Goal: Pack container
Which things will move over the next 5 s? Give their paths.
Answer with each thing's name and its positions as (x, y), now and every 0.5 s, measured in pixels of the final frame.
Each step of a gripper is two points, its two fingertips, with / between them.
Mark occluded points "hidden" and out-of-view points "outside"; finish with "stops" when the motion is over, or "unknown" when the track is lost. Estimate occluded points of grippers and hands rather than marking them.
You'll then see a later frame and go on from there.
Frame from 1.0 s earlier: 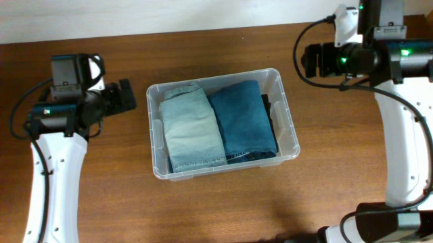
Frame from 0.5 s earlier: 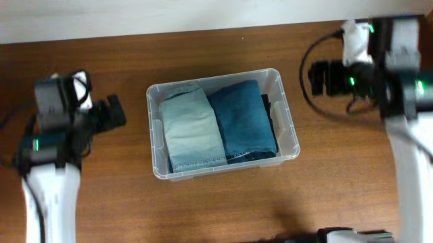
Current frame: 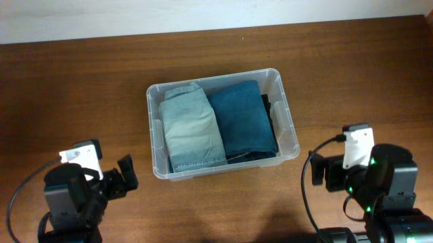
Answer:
robot's left gripper: (91, 166)/(129, 157) (94, 177)/(132, 167) (94, 177)/(132, 168) (94, 178)/(132, 168) (95, 178)/(132, 168) (95, 178)/(132, 168) (90, 179)/(129, 169) (97, 159)/(137, 157) (102, 160)/(141, 159) stops
robot's right gripper: (310, 152)/(349, 146) (310, 161)/(348, 155) (308, 145)/(349, 136) (299, 146)/(336, 139) stops

